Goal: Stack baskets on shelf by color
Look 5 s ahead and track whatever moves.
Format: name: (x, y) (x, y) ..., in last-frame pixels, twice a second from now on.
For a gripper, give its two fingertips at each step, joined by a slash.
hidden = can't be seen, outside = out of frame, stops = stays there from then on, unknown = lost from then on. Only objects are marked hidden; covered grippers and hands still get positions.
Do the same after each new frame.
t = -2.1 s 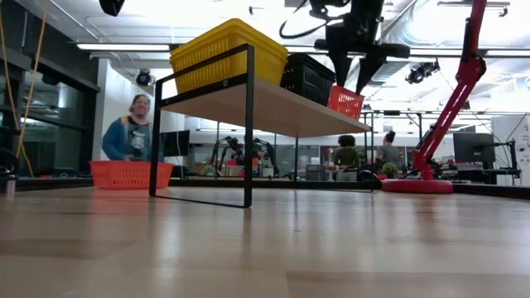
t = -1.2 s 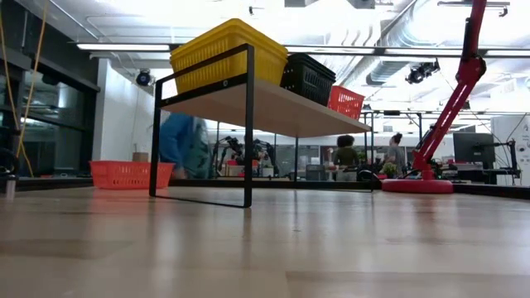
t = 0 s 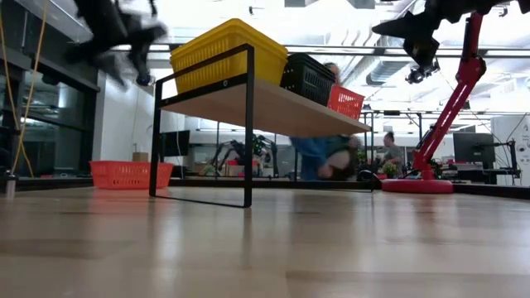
red plastic basket: (132, 175) (132, 175) (132, 175) (152, 155) (212, 58) (288, 43) (332, 73) (333, 73) (336, 79) (339, 89) (341, 95)
robot's left gripper: (130, 89)/(148, 85) (81, 147)/(108, 145) (87, 175)/(106, 172) (117, 155)/(117, 155) (179, 50)/(179, 50) (268, 40)/(268, 40) (300, 72)/(300, 72) (297, 78)/(297, 78) (299, 75)/(302, 73) (288, 54)/(297, 43) outside
robot's right gripper: (379, 3)/(373, 30) (374, 8)/(371, 35) (373, 9)/(371, 36) (373, 9)/(371, 36) outside/(364, 11) outside outside outside outside outside (317, 18)/(322, 26)

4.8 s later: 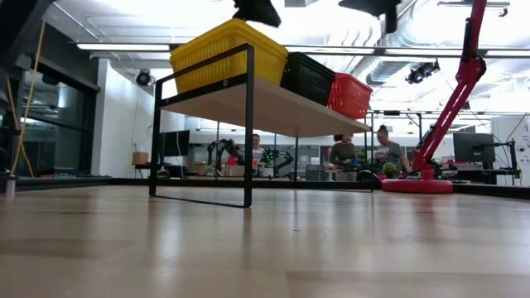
robot's left gripper: (278, 26)/(280, 23) outside outside outside outside outside outside outside outside outside outside
robot's right gripper: outside/(340, 3) (301, 48)/(301, 49) (290, 78)/(290, 78) (304, 56)/(304, 56) (369, 59)/(369, 59) (349, 94)/(349, 94) (354, 93)/(354, 93) (375, 66)/(375, 66) (407, 43)/(407, 43) (454, 9)/(454, 9) (448, 9)/(448, 9)

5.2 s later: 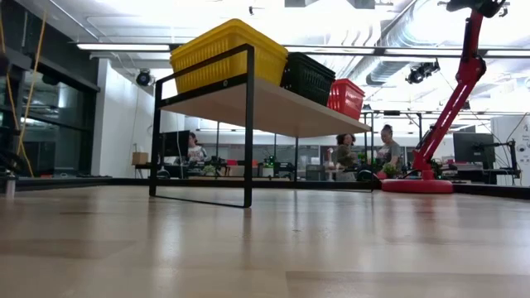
red plastic basket: hidden hidden hidden hidden hidden (330, 60) (334, 69) (339, 82) (342, 89) stops
robot's left gripper: outside outside outside outside (299, 30)/(299, 30) (298, 60)/(298, 60) (297, 69)/(297, 69) (297, 69)/(304, 65) (288, 33)/(297, 25) (322, 51)/(322, 51) (319, 78)/(319, 78)
robot's right gripper: (449, 10)/(449, 10) (449, 10)/(449, 10) (447, 13)/(447, 13) (446, 13)/(446, 13) (440, 11)/(440, 11) (438, 11)/(438, 11) (438, 11)/(438, 11) (436, 11)/(436, 11) (426, 1)/(426, 1) outside outside

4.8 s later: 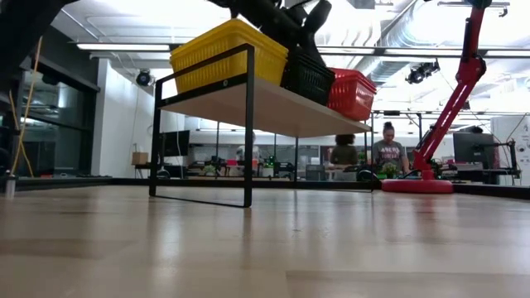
robot's left gripper: (324, 66)/(324, 66) (320, 48)/(320, 48) outside outside outside outside outside outside (123, 4)/(123, 4) (132, 59)/(132, 59) (132, 61)/(132, 61)
robot's right gripper: outside outside (412, 64)/(412, 64) (372, 88)/(372, 88) (356, 95)/(356, 95) (358, 87)/(358, 87) (369, 48)/(369, 48) (372, 40)/(372, 40) (367, 21)/(367, 21) (388, 6)/(388, 6) (426, 16)/(426, 16)

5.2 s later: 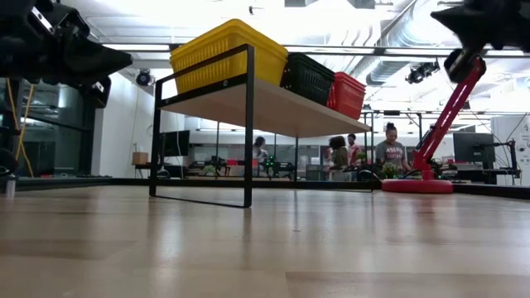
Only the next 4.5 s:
robot's left gripper: (132, 61)/(132, 61) (129, 59)/(129, 59) (125, 56)/(125, 56) (117, 50)/(117, 50) stops
robot's right gripper: (431, 15)/(431, 15) (415, 46)/(415, 46) (411, 85)/(411, 85) stops

